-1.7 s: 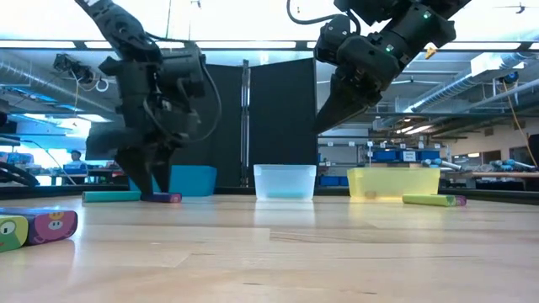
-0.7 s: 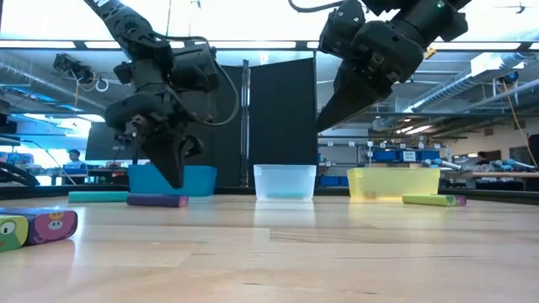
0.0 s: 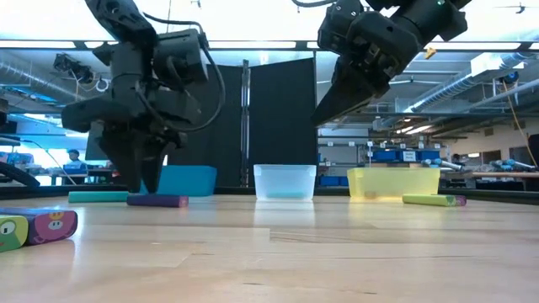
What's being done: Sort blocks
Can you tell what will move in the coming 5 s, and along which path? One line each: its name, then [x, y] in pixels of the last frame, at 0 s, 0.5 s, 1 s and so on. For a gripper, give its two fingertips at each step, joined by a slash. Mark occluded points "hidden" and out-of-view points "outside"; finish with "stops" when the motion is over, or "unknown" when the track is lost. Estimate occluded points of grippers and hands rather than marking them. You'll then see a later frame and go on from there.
purple pig block: [157, 200] [160, 200] [181, 185] [221, 119] [243, 57] [253, 39] [263, 49] [317, 67] [365, 135] [382, 177] [384, 182]
robot's left gripper: [151, 191]/[134, 190] [150, 207]/[131, 207] [151, 205]/[141, 205] [211, 129]/[202, 117] [235, 67]/[228, 49] [246, 52]/[238, 34] [254, 62]/[245, 41] [277, 99]/[274, 92] [277, 74]/[275, 63] stops
robot's right gripper: [313, 122]/[313, 122] [313, 120]/[312, 121] [319, 125]/[318, 126] [299, 95]/[298, 97] [278, 36]/[274, 41] [275, 22]/[270, 31] [275, 36]/[273, 39] [326, 63]/[326, 64] [364, 129]/[368, 129] [383, 164]/[387, 165] [382, 174]/[386, 175]

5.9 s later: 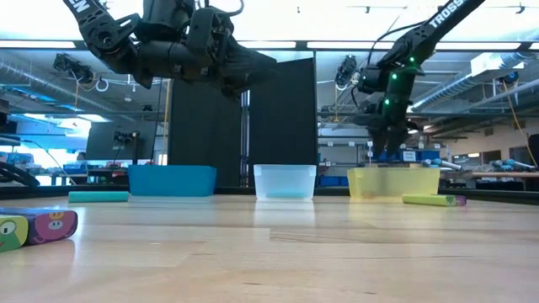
robot's left gripper: [277, 75]/[275, 63] [277, 75]/[275, 64] [277, 76]/[274, 65] [270, 81]/[267, 72] [253, 95]/[248, 89] [234, 104]/[226, 96] [81, 109]/[58, 92] outside outside outside outside
robot's right gripper: [376, 158]/[387, 158] [371, 159]/[371, 159] [390, 164]/[391, 164] [377, 142]/[377, 142] [389, 117]/[389, 117] [435, 117]/[434, 118] [431, 130]/[430, 131] [419, 126]/[418, 127] [411, 121]/[410, 123] [406, 117]/[405, 119] [408, 114]/[407, 116]

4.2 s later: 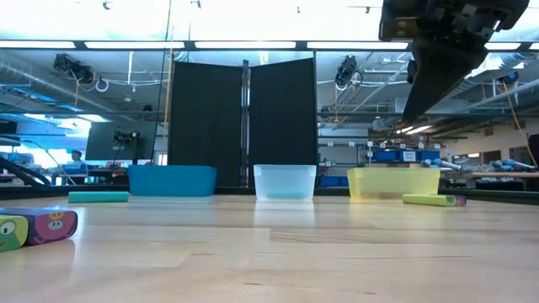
purple pig block: [29, 225] [30, 225] [36, 223] [40, 221] [52, 220] stops
green frog block: [5, 232] [6, 232] [10, 232] [15, 232] [22, 231] stops
lime green block: hidden hidden hidden hidden hidden [59, 35] [132, 78] [188, 119] [178, 146] hidden hidden
robot's left gripper: outside outside outside outside outside [74, 48]/[56, 39] [192, 83]/[191, 75] [182, 123]/[186, 121] [173, 150]/[177, 149] [173, 178]/[177, 178] [175, 170]/[186, 170]
robot's right gripper: [409, 119]/[408, 120] [407, 116]/[406, 118] [409, 113]/[408, 114] [407, 112]/[406, 113] [407, 112]/[406, 113] [406, 112]/[406, 113] [404, 109]/[403, 110] [392, 114]/[391, 115] [378, 121]/[377, 121] [368, 127]/[368, 128] [365, 129]/[365, 129]

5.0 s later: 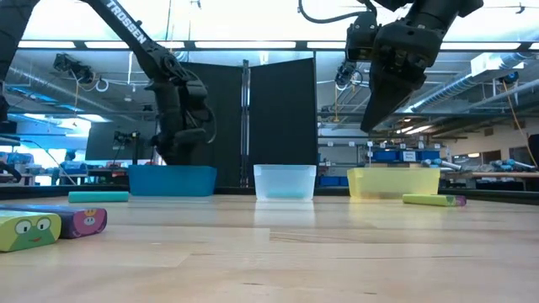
lime green block: [430, 199] [430, 199] [430, 199] [430, 199] [431, 198] [439, 199] [406, 183] [330, 119] [290, 57] [287, 33] [288, 33]
robot's left gripper: [174, 171]/[185, 172] [206, 129]/[214, 124] [220, 92]/[222, 81] [217, 94]/[218, 83] [217, 94]/[218, 84] [217, 95]/[218, 85] [216, 98]/[218, 86] [218, 92]/[218, 77] [250, 70]/[248, 50] [291, 57]/[286, 31] [298, 46]/[294, 25]
robot's right gripper: [365, 129]/[365, 129] [397, 145]/[397, 145] [420, 157]/[422, 157] [412, 178]/[420, 179] [398, 188]/[411, 191] [414, 200]/[426, 201] [413, 198]/[419, 199] [302, 109]/[306, 115] [280, 31]/[282, 41] [280, 9]/[281, 21] [280, 9]/[281, 21]

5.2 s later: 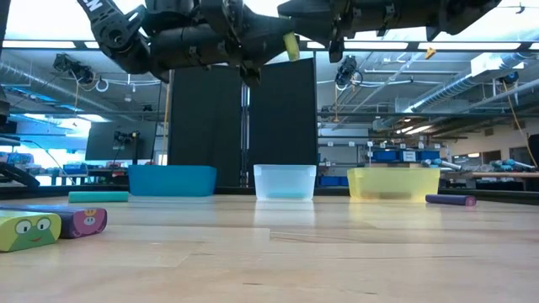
purple pig block: [52, 220] [52, 220] [52, 220] [52, 220] [52, 220] [52, 220] [52, 220] [52, 220] [53, 220] [56, 220] [63, 220]
lime green block: [288, 34] [287, 53] [244, 89] [184, 129] hidden hidden hidden hidden hidden hidden hidden
robot's left gripper: [297, 36]/[295, 26] [294, 56]/[293, 48] [250, 93]/[251, 88] [185, 132]/[189, 132] [180, 172]/[182, 172] [176, 177]/[177, 178] [197, 149]/[198, 151] [169, 114]/[149, 104] [115, 116]/[65, 93] [85, 178]/[16, 170] [83, 211]/outside
robot's right gripper: [280, 11]/[281, 22] [282, 14]/[286, 30] [309, 27]/[311, 33] [306, 69]/[307, 70] [306, 74]/[307, 74] [306, 74]/[307, 74] [307, 75]/[308, 76] [309, 78]/[310, 79] [309, 72]/[309, 73] stops

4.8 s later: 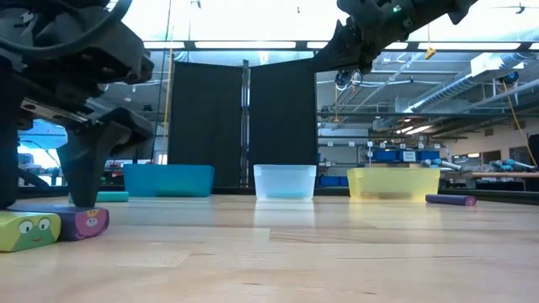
purple pig block: [57, 221] [72, 219] [88, 218] [103, 216] [181, 184] [251, 150] [282, 109] [303, 84] [305, 87] [355, 119] [381, 159]
robot's left gripper: [84, 207]/[5, 203] [109, 207]/[48, 206] [102, 204]/[38, 199] [97, 234]/[54, 240] [119, 213]/[101, 216] [246, 147]/[246, 151] [282, 94]/[285, 98] [287, 92]/[290, 95] [284, 92]/[290, 98] [262, 100]/[271, 103] [255, 98]/[262, 100]
robot's right gripper: [308, 69]/[308, 69] [308, 70]/[309, 71] [309, 71]/[309, 72] [309, 72]/[310, 72] [310, 69]/[311, 70] [319, 80]/[321, 84] [309, 72]/[317, 90] [305, 68]/[311, 83] [307, 76]/[310, 82] [354, 109]/[358, 111] [379, 148]/[384, 149]

